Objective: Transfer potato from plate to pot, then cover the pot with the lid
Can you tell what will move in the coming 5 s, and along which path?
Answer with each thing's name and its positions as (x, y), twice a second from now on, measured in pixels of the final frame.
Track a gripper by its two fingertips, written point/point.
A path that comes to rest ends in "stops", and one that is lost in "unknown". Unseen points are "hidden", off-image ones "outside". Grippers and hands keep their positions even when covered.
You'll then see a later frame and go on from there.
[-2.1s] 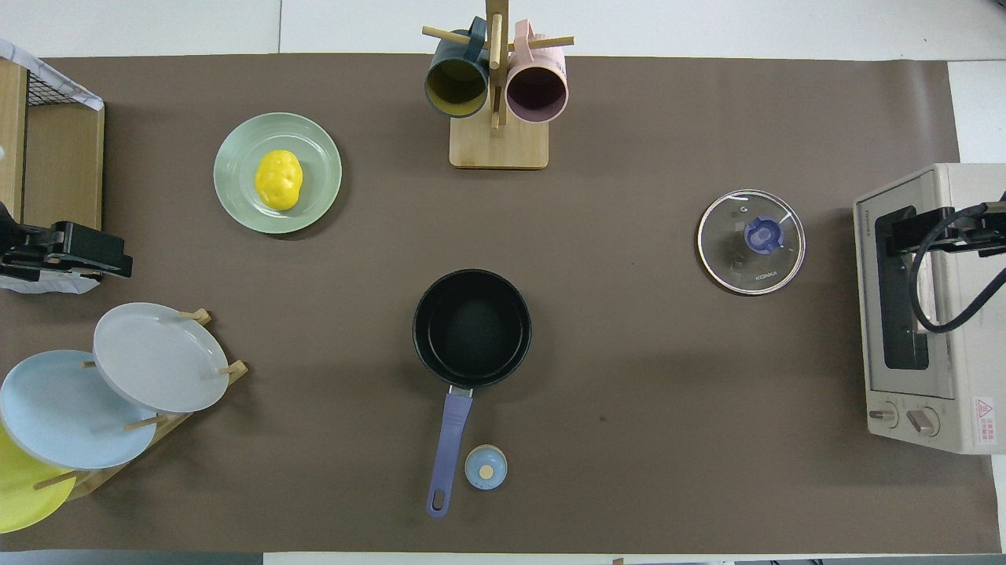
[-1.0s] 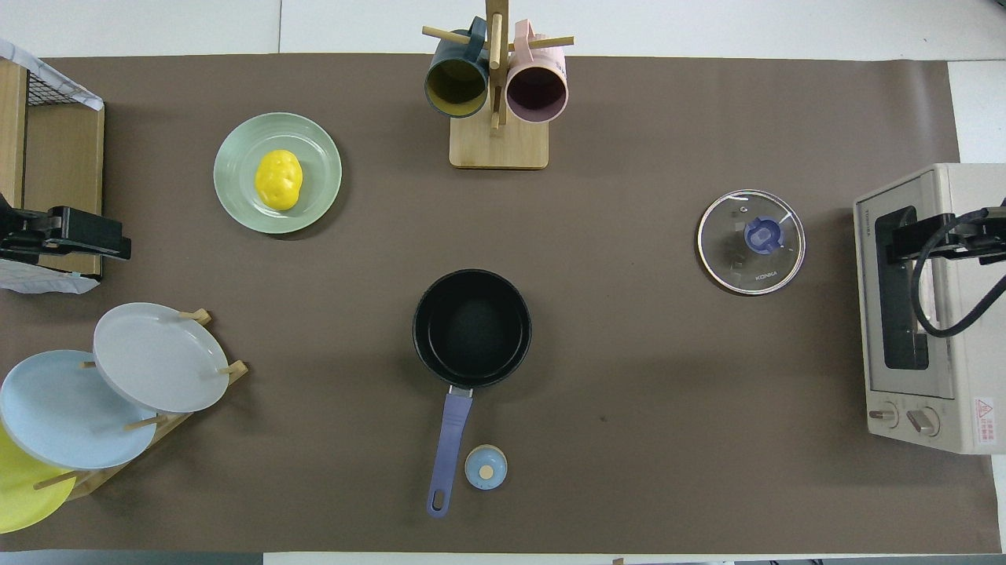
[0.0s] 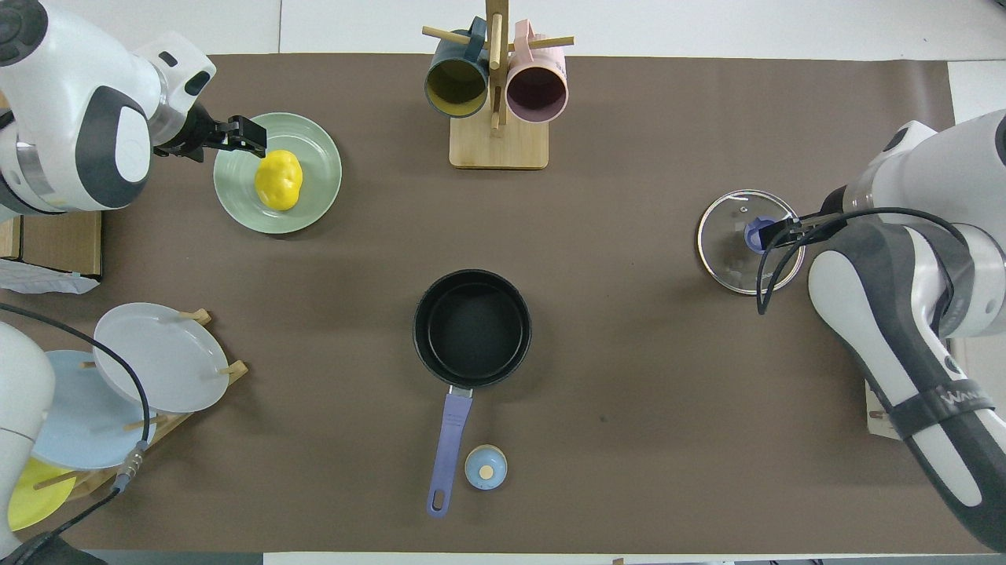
yellow potato: (278, 179) (278, 179) (278, 179) (278, 179) (269, 173) (307, 208) (414, 302) (461, 344) (469, 351) stops
glass lid with blue knob: (750, 242) (750, 242) (750, 242) (750, 242) (749, 242) (748, 242) (728, 238) (689, 241) (646, 247) (612, 252) (596, 256)
robot's left gripper: (260, 149)/(203, 153) (289, 148)/(234, 152) (302, 159)/(249, 162) (300, 170)/(251, 172) (290, 159)/(252, 160) (305, 168)/(258, 179) (448, 289)/(401, 301) (482, 321)/(440, 330) (489, 338)/(449, 345) stops
robot's right gripper: (826, 230)/(764, 241) (791, 224)/(735, 236) (779, 226)/(726, 240) (779, 225)/(728, 239) (771, 226)/(736, 237) (773, 226)/(738, 237) (759, 217)/(722, 230) (702, 223)/(661, 234) (647, 239)/(604, 247) (633, 239)/(590, 246) (619, 243)/(576, 250)

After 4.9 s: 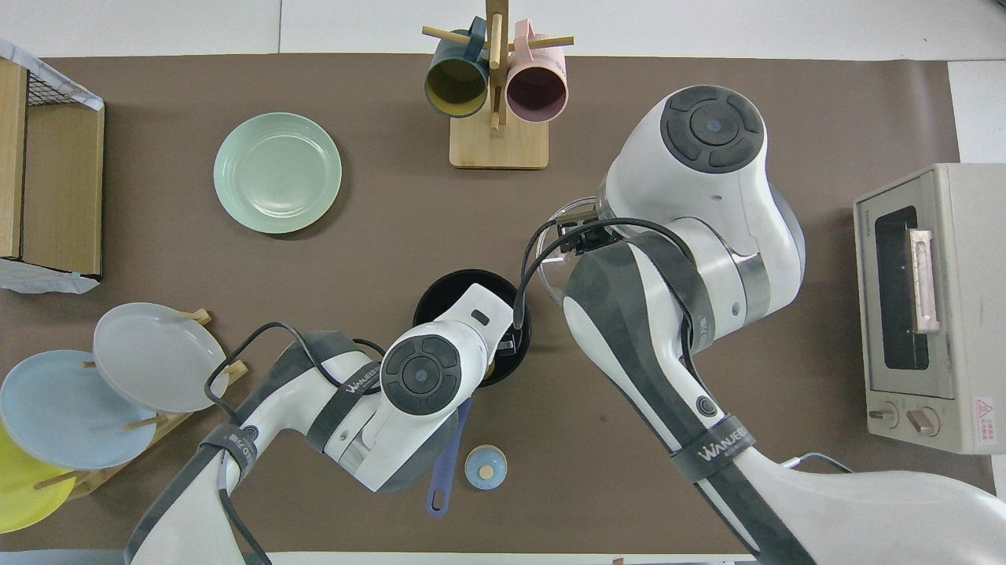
glass lid with blue knob: (597, 256) (593, 257) (587, 259) (540, 275) (491, 311) (473, 325) hidden hidden hidden hidden hidden
robot's left gripper: (492, 339)/(453, 345) (494, 339)/(454, 343) (489, 312)/(429, 322) (369, 260)/(295, 274) (194, 255)/(111, 262) (166, 271)/(81, 275) (159, 260)/(75, 265) (135, 249)/(49, 250) (143, 253)/(57, 254) stops
robot's right gripper: (623, 241)/(580, 247) (619, 243)/(576, 249) (618, 242)/(574, 249) (572, 262)/(525, 266) (522, 286)/(476, 291) (497, 298)/(454, 304) (486, 314)/(443, 319) (484, 320)/(441, 324) (481, 313)/(438, 316) (486, 315)/(443, 318) (491, 319)/(449, 322)

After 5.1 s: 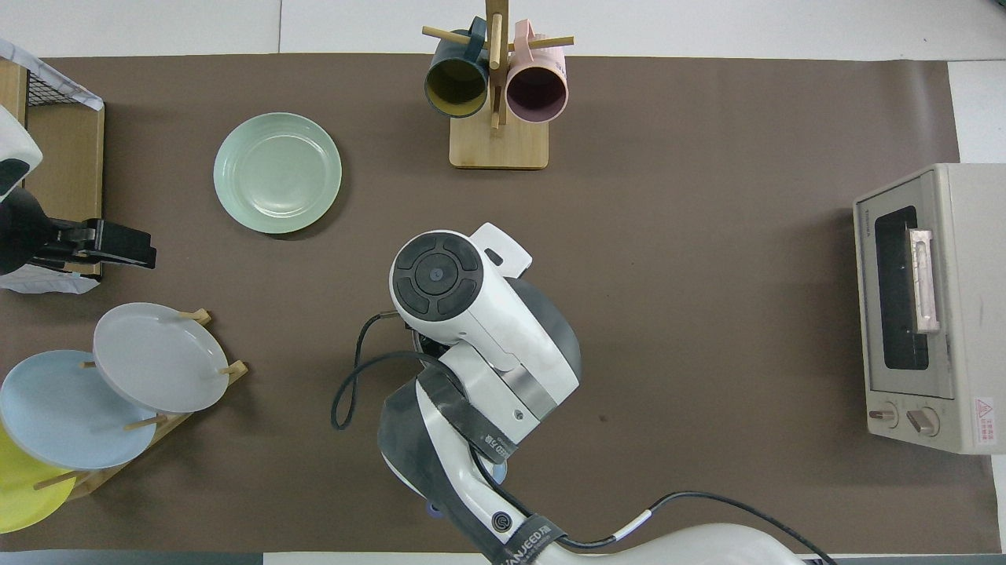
robot's right gripper: (491, 319)/(449, 322) (525, 291)/(461, 292) (666, 221)/(593, 223) (870, 213)/(788, 215) (934, 238)/(849, 234) (941, 253)/(856, 247) (954, 256)/(870, 251) (940, 250)/(855, 251) stops

